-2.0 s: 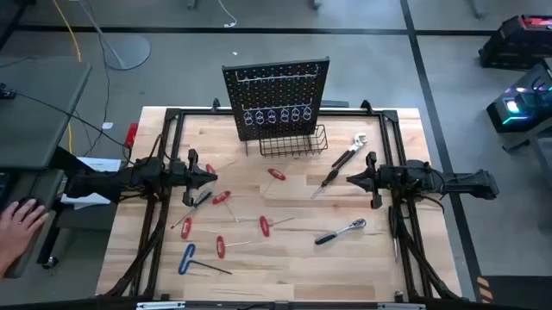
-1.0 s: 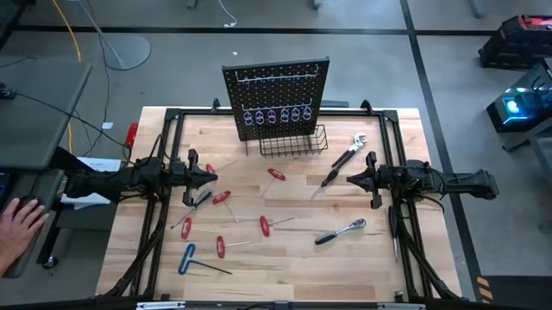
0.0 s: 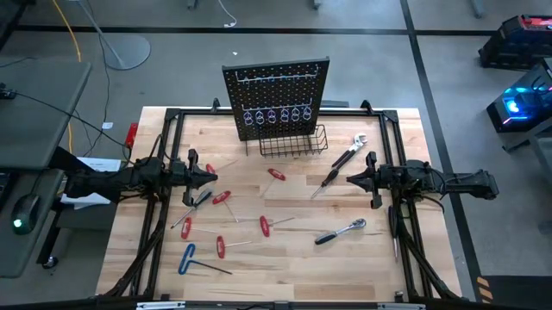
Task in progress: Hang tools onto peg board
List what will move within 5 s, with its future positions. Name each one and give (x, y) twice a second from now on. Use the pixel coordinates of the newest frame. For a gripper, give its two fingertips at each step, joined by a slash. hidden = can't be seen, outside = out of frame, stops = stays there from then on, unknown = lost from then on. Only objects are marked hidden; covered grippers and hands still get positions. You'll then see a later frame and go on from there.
robot's left gripper: (218, 178)/(218, 178) (218, 178)/(218, 178) (218, 178)/(218, 178) (218, 178)/(218, 178) (218, 178)/(218, 178) (217, 176)/(217, 177) (214, 171)/(214, 171) (234, 189)/(234, 189) (233, 199)/(236, 203) (226, 189)/(235, 194) (224, 186)/(233, 191)
robot's right gripper: (346, 180)/(346, 180) (346, 180)/(346, 179) (346, 179)/(346, 179) (347, 177)/(347, 177) (359, 171)/(359, 171) (340, 222)/(340, 222) (333, 214)/(333, 214) (334, 180)/(338, 178) (331, 178)/(342, 181) (329, 175)/(338, 181) (332, 180)/(335, 182)

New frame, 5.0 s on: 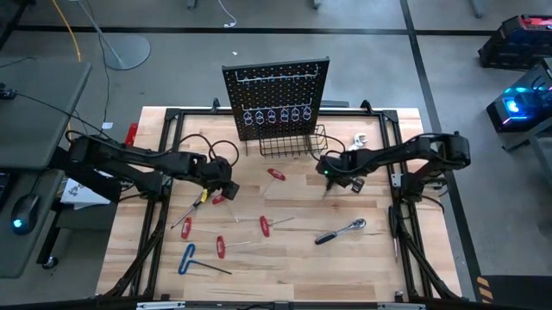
black-handled screwdriver: (329, 182) (326, 153) (322, 125) (320, 108) (318, 93) (316, 79) (310, 77) (310, 74) stops
robot's left gripper: (224, 186)/(233, 191) (233, 174)/(240, 178) (236, 153)/(241, 158) (234, 138)/(240, 146) (233, 136)/(239, 145) (231, 132)/(238, 141) (231, 130)/(238, 139) (231, 130)/(238, 139) (231, 130)/(238, 139) (228, 138)/(233, 150) (197, 233)/(195, 247)
robot's right gripper: (332, 180)/(335, 182) (334, 153)/(337, 153) (320, 101)/(324, 100) (305, 91)/(309, 89) (318, 84)/(323, 83) (314, 59)/(319, 58) (307, 61)/(312, 60) (305, 63)/(310, 62) (302, 65)/(319, 60) (324, 52)/(343, 48) (329, 58)/(347, 52)

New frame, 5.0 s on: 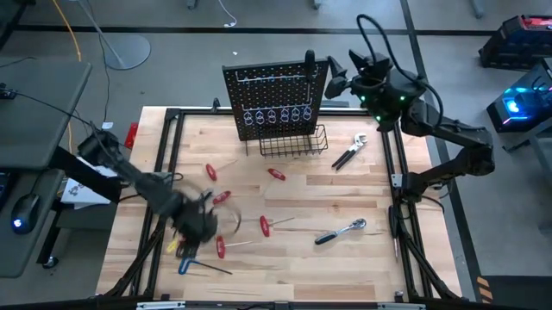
blue T-handle hex key: (197, 262) (197, 262) (197, 262) (214, 247) (217, 244) (216, 244) (215, 240) (213, 236) (213, 235) (213, 236) (218, 229)
red T-handle hex key: (224, 201) (224, 201) (224, 201) (224, 196) (223, 183) stops
red T-handle hex key: (225, 246) (225, 246) (225, 246) (230, 206) (239, 187) stops
robot's left gripper: (197, 233)/(195, 247) (194, 254)/(190, 268) (193, 261)/(192, 262) (205, 249)/(205, 250) (205, 252)/(205, 253) (207, 247)/(202, 258) (206, 251)/(204, 255) (205, 245)/(205, 246) (213, 251)/(211, 257) (208, 248)/(207, 256) (212, 249)/(212, 250)
robot's right gripper: (329, 58)/(347, 52) (327, 62)/(344, 55) (330, 61)/(348, 53) (344, 57)/(361, 50) (330, 83)/(344, 74) (329, 88)/(343, 79) (329, 88)/(343, 79) (330, 88)/(344, 78) (329, 88)/(344, 78) (329, 89)/(343, 79) (327, 96)/(340, 88)

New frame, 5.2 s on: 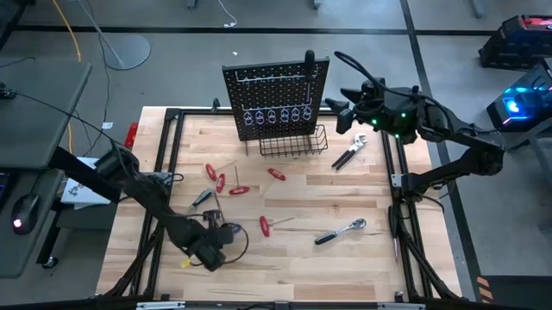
blue T-handle hex key: (223, 223) (226, 220) (229, 218) (229, 217) (230, 218) (229, 220) (231, 224) (243, 231) (255, 238) stops
robot's left gripper: (223, 241)/(223, 241) (224, 230)/(224, 230) (217, 197)/(217, 198) (220, 194)/(220, 194) (220, 198)/(220, 198) (220, 204)/(220, 204) (217, 230)/(217, 230) (243, 243)/(243, 243) (252, 235)/(252, 235) (247, 247)/(247, 247) (236, 258)/(236, 258)
robot's right gripper: (326, 101)/(338, 92) (306, 151)/(315, 139) (297, 205)/(298, 205) (308, 227)/(308, 227) (309, 231)/(309, 231) (305, 219)/(305, 219) (304, 217)/(304, 217) (306, 216)/(306, 216) (316, 208)/(316, 208) (308, 235)/(308, 235) (296, 225)/(296, 225)

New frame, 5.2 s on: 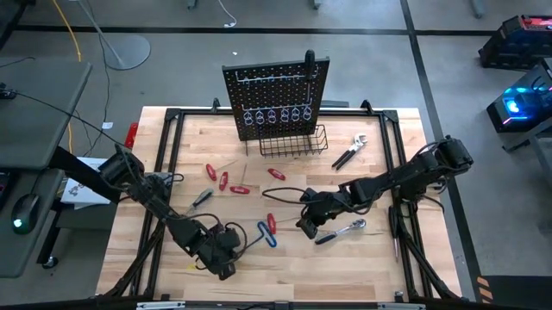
blue T-handle hex key: (258, 239) (268, 238) (270, 232) (270, 231) (281, 244) (284, 249) (285, 250) (288, 257) (289, 263) (288, 268) (288, 270)
red T-handle hex key: (275, 223) (281, 220) (285, 216) stops
robot's left gripper: (236, 256)/(236, 256) (244, 250)/(244, 250) (258, 243)/(258, 243) (264, 222)/(264, 222) (281, 244)/(281, 244) (290, 236)/(290, 236) (292, 235)/(292, 235) (292, 247)/(292, 247) (290, 256)/(290, 256) (257, 277)/(257, 277) (263, 281)/(263, 281)
robot's right gripper: (296, 225)/(296, 225) (298, 230)/(298, 230) (298, 238)/(298, 237) (292, 234)/(292, 234) (300, 225)/(300, 225) (308, 227)/(308, 227) (313, 218)/(313, 218) (318, 210)/(318, 210) (315, 219)/(315, 219) (304, 255)/(304, 255) (289, 257)/(289, 257)

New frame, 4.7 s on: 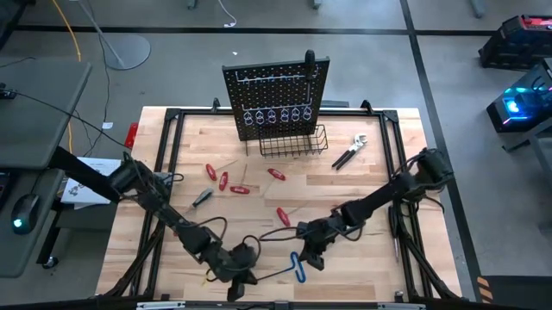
blue T-handle hex key: (288, 270) (289, 270) (293, 269) (299, 273) (304, 280) (304, 282) (306, 284) (307, 287) (309, 289) (311, 292) (312, 294)
robot's left gripper: (257, 283)/(257, 283) (266, 281)/(266, 281) (271, 269)/(271, 269) (276, 263)/(276, 263) (277, 267)/(277, 267) (284, 261)/(284, 261) (287, 262)/(287, 262) (290, 266)/(290, 266) (291, 268)/(291, 268) (288, 275)/(288, 275) (287, 277)/(287, 277)
robot's right gripper: (298, 260)/(298, 260) (288, 255)/(288, 255) (298, 260)/(298, 260) (308, 281)/(308, 281) (309, 289)/(309, 289) (314, 299)/(314, 299) (317, 299)/(317, 299) (312, 277)/(312, 277) (318, 282)/(318, 282) (322, 288)/(322, 288) (324, 293)/(324, 293)

